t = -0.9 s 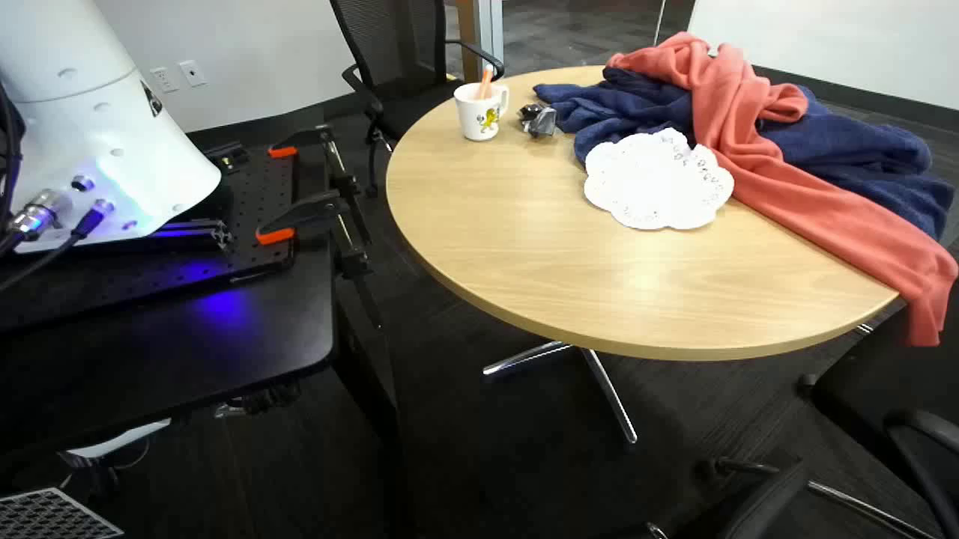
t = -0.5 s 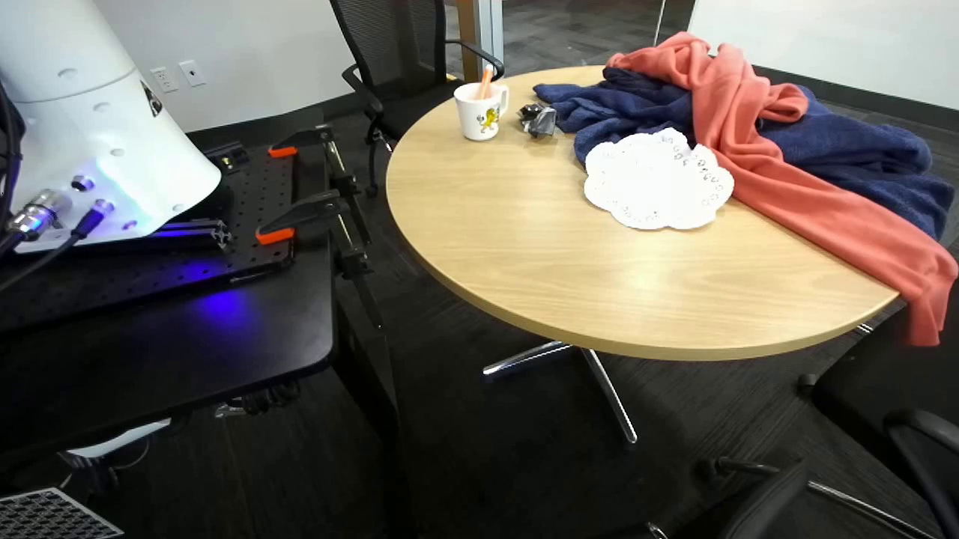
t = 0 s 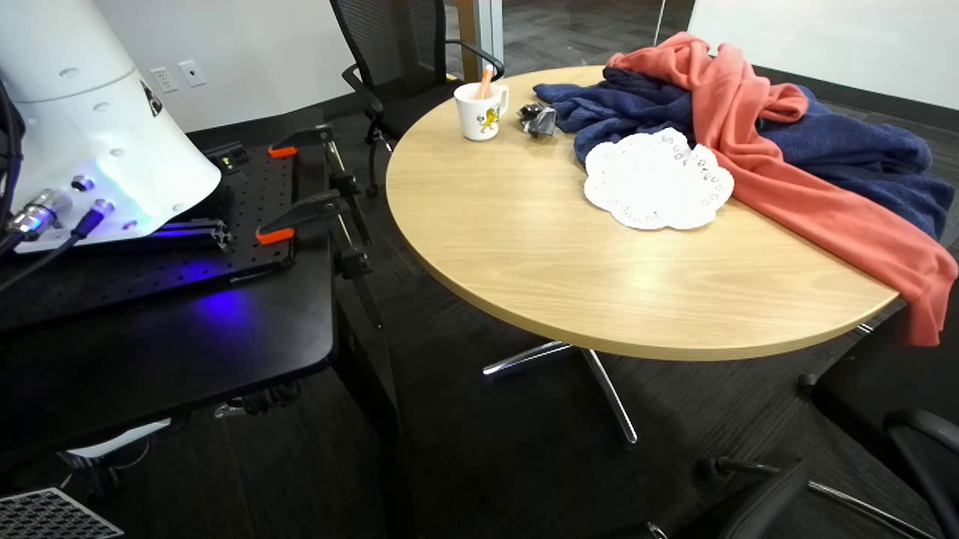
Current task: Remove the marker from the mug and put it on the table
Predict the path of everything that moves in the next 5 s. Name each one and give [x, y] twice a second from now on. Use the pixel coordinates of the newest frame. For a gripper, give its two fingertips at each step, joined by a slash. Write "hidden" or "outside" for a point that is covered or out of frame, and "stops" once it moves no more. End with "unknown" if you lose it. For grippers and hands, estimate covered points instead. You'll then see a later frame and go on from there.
gripper: outside outside outside outside outside outside [477, 26]/[450, 21] [488, 45]/[459, 38] [497, 61]/[467, 54] [502, 70]/[475, 63] [497, 76]/[486, 73]

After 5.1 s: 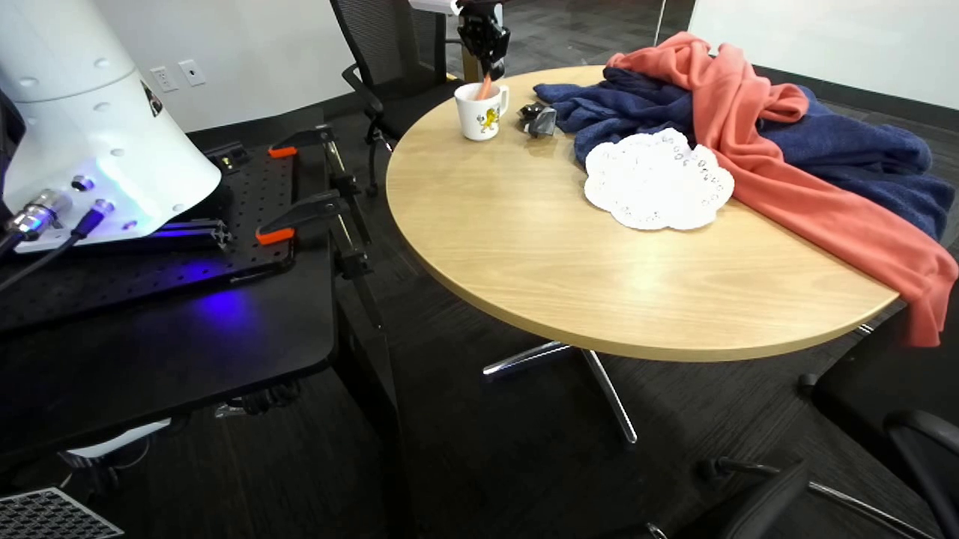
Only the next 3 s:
orange marker: [482, 100] [484, 67] [485, 34] [504, 35] [511, 91] [498, 142] [494, 161]
gripper: [495, 77]/[489, 75] [497, 59]/[491, 57] outside outside [536, 57]/[532, 57] [523, 116]/[520, 115] [517, 137]/[514, 135]

